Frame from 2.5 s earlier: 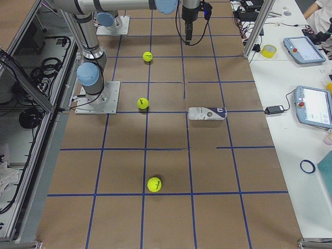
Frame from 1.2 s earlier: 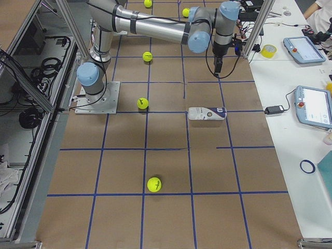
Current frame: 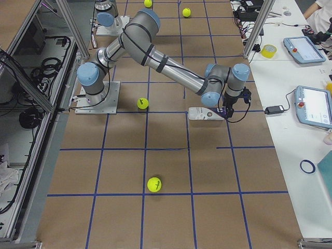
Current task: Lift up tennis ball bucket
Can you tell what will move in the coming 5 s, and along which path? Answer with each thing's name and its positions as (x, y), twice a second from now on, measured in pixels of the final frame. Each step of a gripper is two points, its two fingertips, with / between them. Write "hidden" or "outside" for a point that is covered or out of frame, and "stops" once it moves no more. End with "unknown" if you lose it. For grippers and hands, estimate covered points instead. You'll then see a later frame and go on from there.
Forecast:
white tennis ball can: (208, 114) (208, 113) (208, 113) (204, 92) (198, 66) (194, 47) (191, 47) stops
robot's right gripper: (224, 107)/(225, 119) (222, 109)/(224, 120) (224, 107)/(226, 117) (221, 71)/(225, 80) (204, 46)/(212, 51) (191, 36)/(201, 36) (183, 40)/(193, 38) (181, 39)/(190, 37) (180, 37)/(191, 36) (187, 32)/(199, 32) (191, 26)/(204, 29)

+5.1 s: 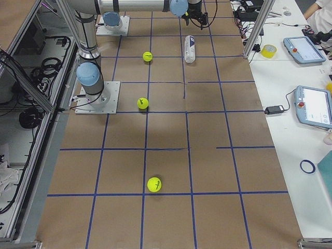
white tennis ball can: (190, 49) (192, 49) (194, 49) (194, 49) (192, 49) (192, 49) (192, 49) (194, 46) (200, 35) (204, 29) (204, 30)
robot's left gripper: outside (189, 12)/(193, 13) (197, 22)/(201, 23) (200, 29)/(204, 30) (198, 35)/(202, 36) (196, 39)/(201, 40) (197, 41)/(200, 42) (202, 37)/(203, 37) (211, 19)/(212, 19) (210, 19)/(211, 19) (210, 24)/(210, 24)
robot's right gripper: (188, 25)/(202, 29) (184, 24)/(193, 32) (185, 28)/(189, 39) (178, 29)/(179, 40) (180, 25)/(179, 36) (181, 24)/(180, 34) stops

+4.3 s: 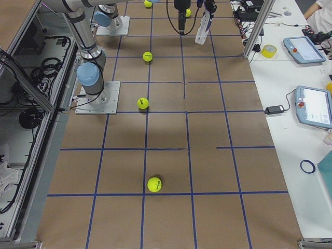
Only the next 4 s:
robot's left gripper: (212, 18)/(212, 18) (209, 22)/(209, 23) (210, 23)/(211, 24) (207, 20)/(208, 26) (202, 1)/(204, 9) outside outside outside outside

